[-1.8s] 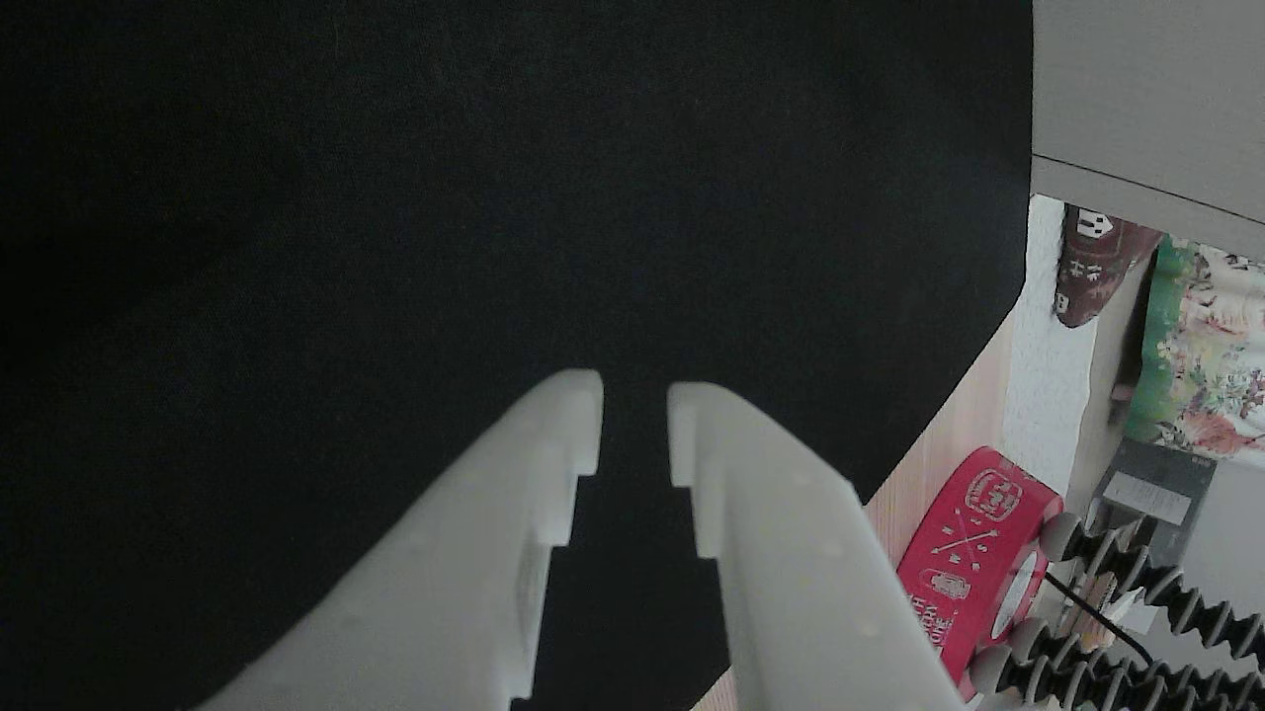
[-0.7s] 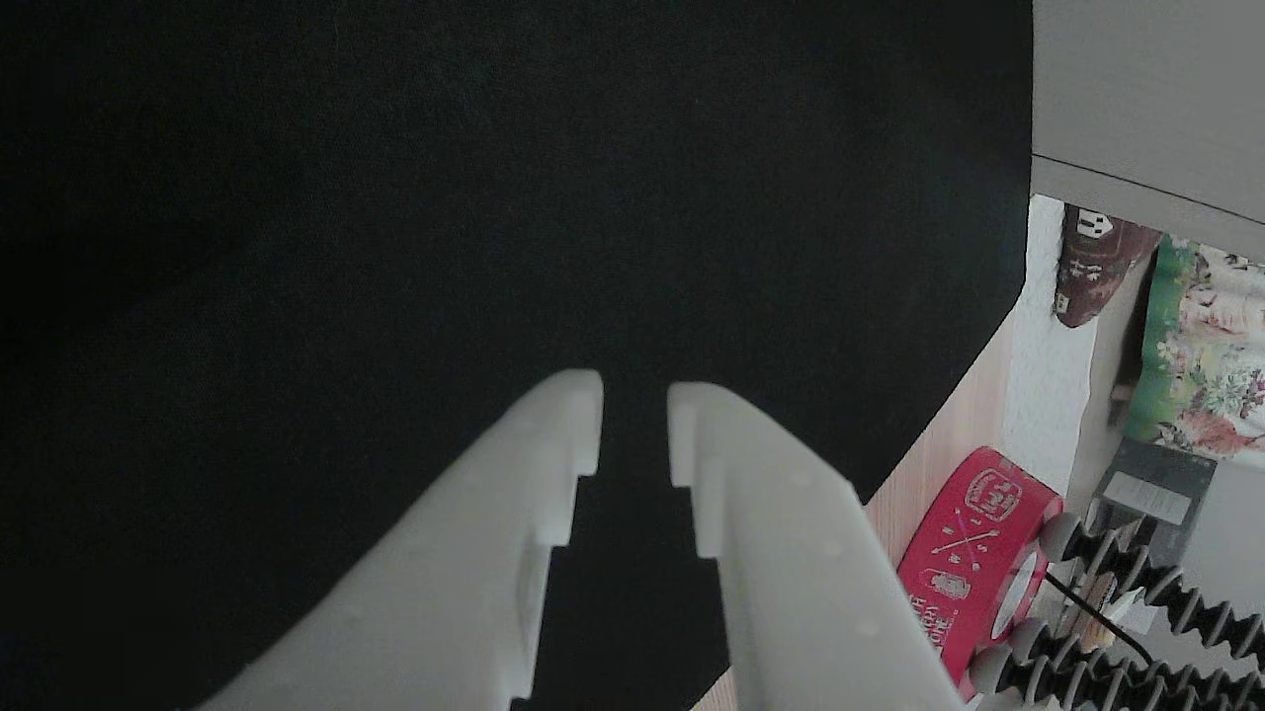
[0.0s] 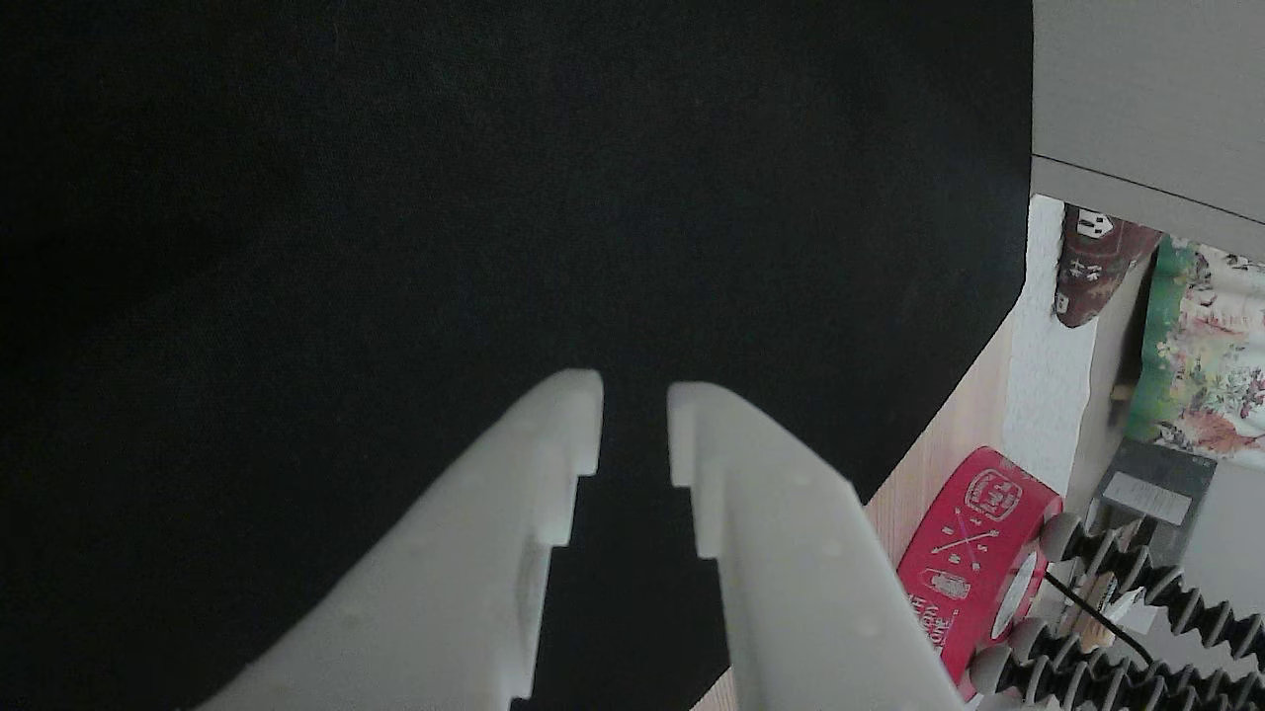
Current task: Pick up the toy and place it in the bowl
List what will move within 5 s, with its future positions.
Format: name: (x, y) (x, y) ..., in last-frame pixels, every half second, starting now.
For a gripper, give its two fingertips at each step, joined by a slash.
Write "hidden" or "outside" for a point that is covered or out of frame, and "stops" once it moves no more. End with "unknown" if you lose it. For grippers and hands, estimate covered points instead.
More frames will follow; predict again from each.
red toy meat cube: hidden hidden hidden hidden hidden hidden hidden (515, 32) (559, 165) (586, 183) (606, 190)

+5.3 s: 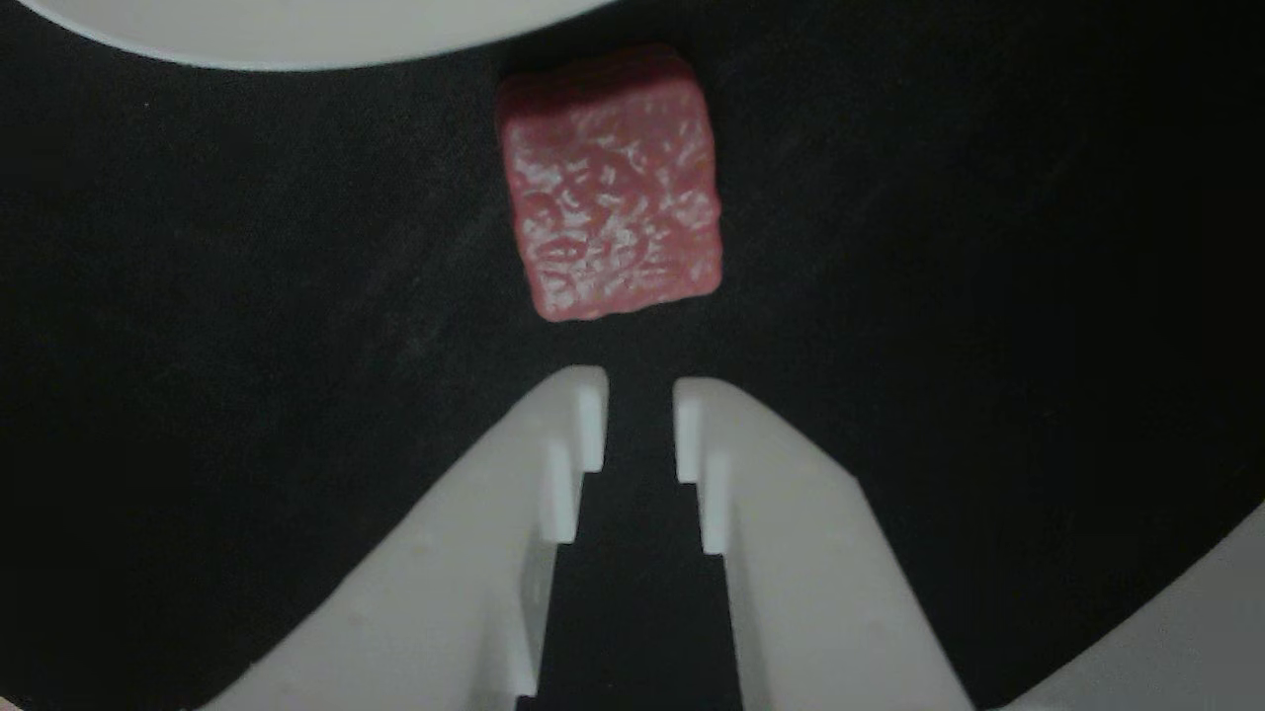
red toy meat cube: (611, 184) (609, 190) (689, 234) (777, 297) (866, 364) (911, 445) (868, 440) (762, 429) (731, 425) stops
white gripper: (591, 371)/(688, 383) (591, 371)/(688, 383) (591, 371)/(913, 385) (591, 371)/(1062, 408) (591, 371)/(1192, 437) (591, 371)/(1194, 436) (591, 371)/(1079, 405) (586, 371)/(926, 388) (579, 369)/(882, 389) stops

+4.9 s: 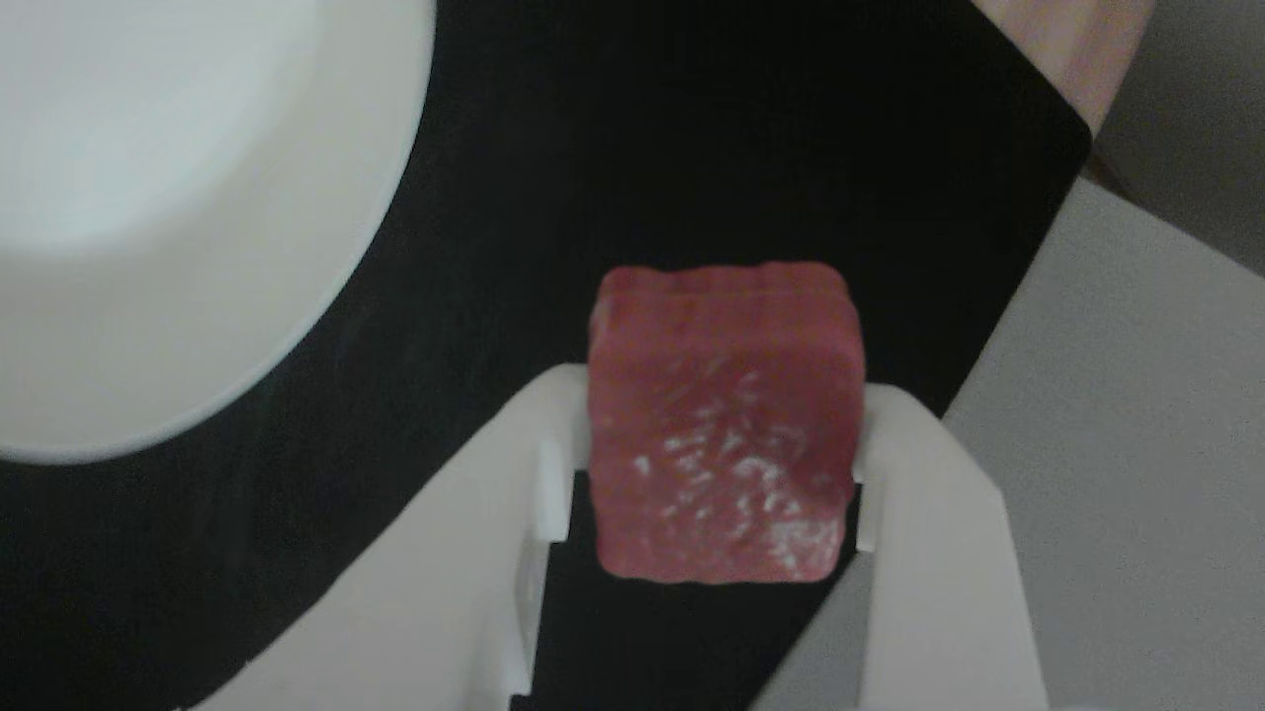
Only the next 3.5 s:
red toy meat cube: (725, 423) (725, 425) (733, 427) (591, 312) (192, 40) hidden hidden hidden
white gripper: (577, 369)/(878, 389) (577, 371)/(878, 393) (583, 373)/(891, 391) (587, 373)/(860, 383) (587, 376)/(687, 388) stops

